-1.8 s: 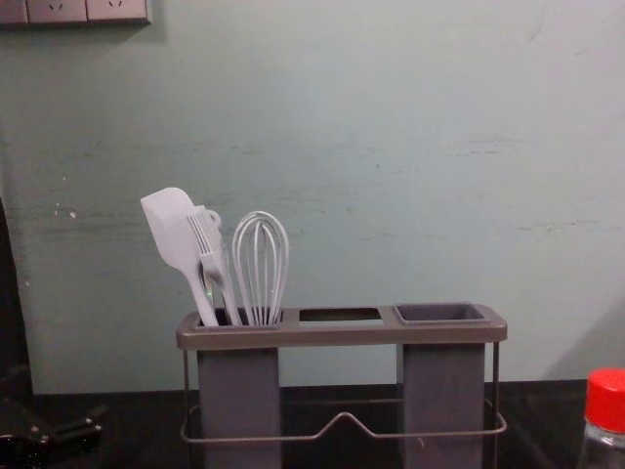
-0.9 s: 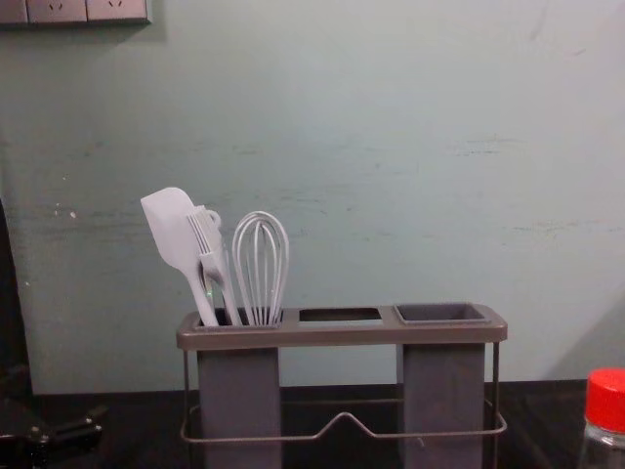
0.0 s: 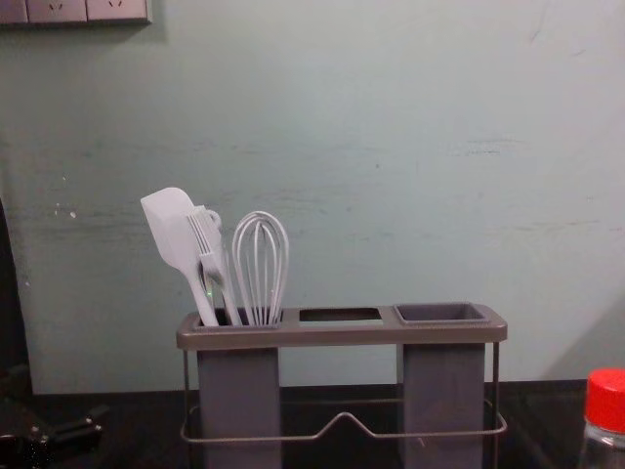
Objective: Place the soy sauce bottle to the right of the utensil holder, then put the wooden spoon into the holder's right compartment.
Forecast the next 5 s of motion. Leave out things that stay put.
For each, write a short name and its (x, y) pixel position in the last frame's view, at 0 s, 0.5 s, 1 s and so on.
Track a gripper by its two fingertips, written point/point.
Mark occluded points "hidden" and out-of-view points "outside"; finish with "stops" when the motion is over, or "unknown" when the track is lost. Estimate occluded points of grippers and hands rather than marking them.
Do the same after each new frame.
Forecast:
red-capped soy sauce bottle: (605, 430) (605, 430) (605, 430) (605, 430) (605, 430) (605, 430) (605, 430) (605, 431) (604, 432) (613, 435) (619, 428)
robot's right gripper: (604, 418)/outside (605, 417)/outside outside outside outside (577, 418)/outside (551, 420)/(621, 373) (550, 431)/(616, 383) (573, 416)/(609, 390) (595, 396)/(623, 377) outside

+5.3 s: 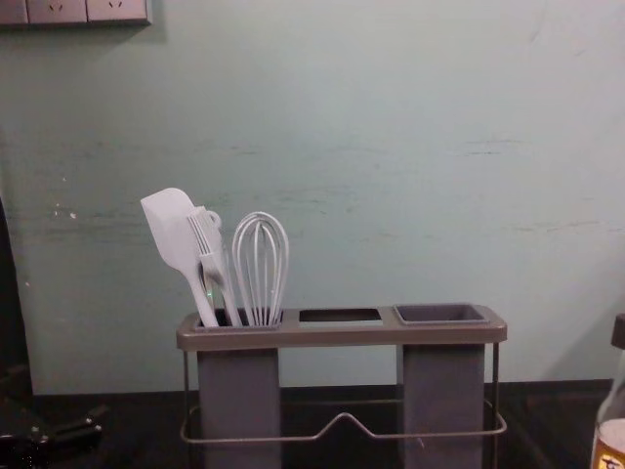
red-capped soy sauce bottle: (617, 414) (603, 393) (583, 394) (564, 391) (549, 389) (544, 389) stops
robot's right gripper: (622, 332)/outside (595, 314)/(620, 304) (567, 320)/(591, 312) (546, 316)/(570, 309) (531, 314)/(555, 307) (524, 309)/(555, 301) (526, 278)/(588, 260) (508, 325)/(580, 291) outside/(501, 412) outside/(498, 426) outside/(498, 429)

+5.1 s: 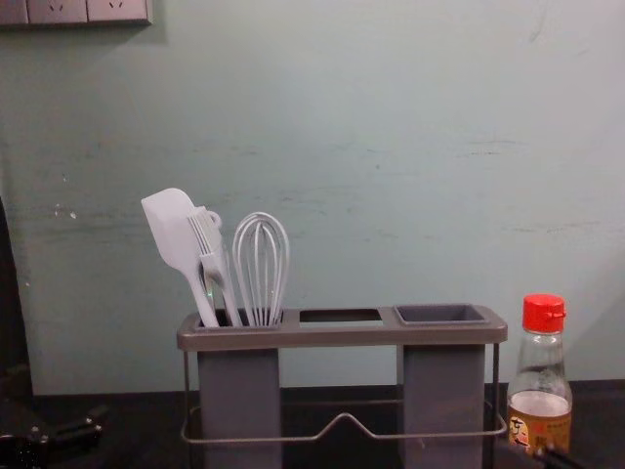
robot's right gripper: outside/(497, 450) outside outside outside outside outside outside outside stops

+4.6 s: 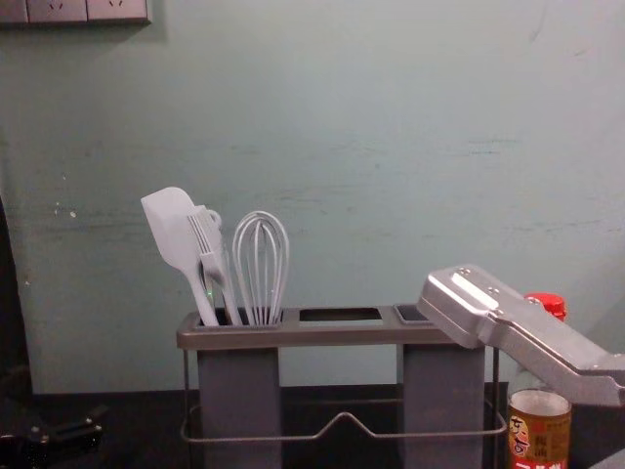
wooden spoon: hidden hidden (441, 461) (504, 421) (567, 381) (576, 371) (568, 362) (546, 307) (533, 214) (511, 149) (468, 134)
robot's right gripper: outside outside outside (406, 370)/(483, 309) (476, 307)/(557, 249) (478, 307)/(559, 250) (476, 303)/(557, 247) (446, 228)/(528, 179) (431, 98)/(513, 65) (438, 37)/(511, 17) (405, 27)/(470, 8)

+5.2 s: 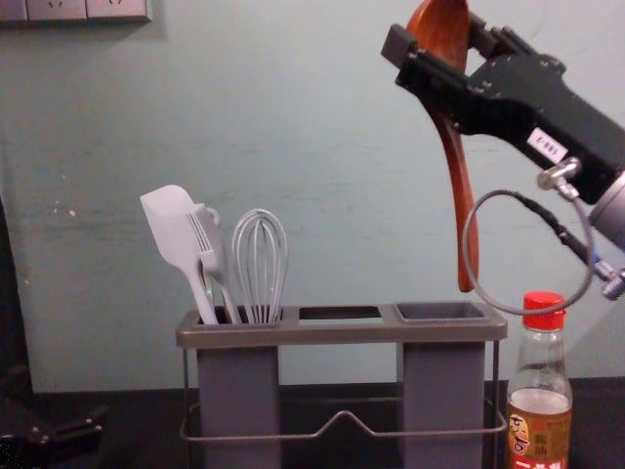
wooden spoon: (447, 135) (430, 178) (425, 233) (430, 265) (436, 277) (442, 289) (440, 289) (430, 310) (418, 323) stops
robot's right gripper: (390, 45)/(453, 28) (372, 89)/(432, 75) (375, 152)/(434, 139) (387, 205)/(445, 193) (400, 214)/(457, 205) (400, 207)/(458, 197) (398, 207)/(456, 197) (394, 202)/(460, 192) (401, 148)/(475, 136) (435, 126)/(519, 100) (532, 132)/(620, 103)

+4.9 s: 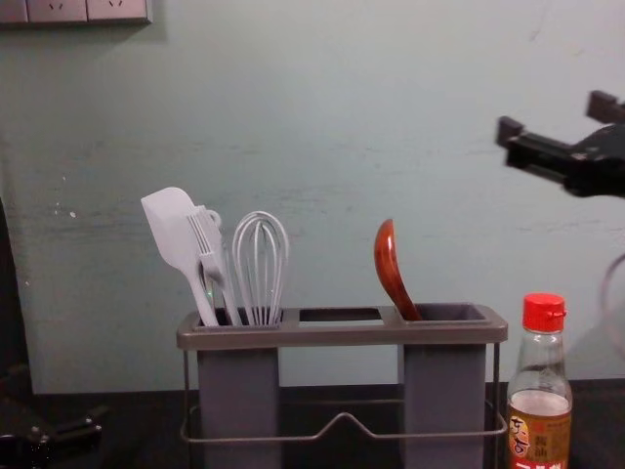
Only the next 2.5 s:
robot's right gripper: (507, 131)/(594, 102) (619, 200)/outside (610, 341)/outside (602, 355)/outside stops

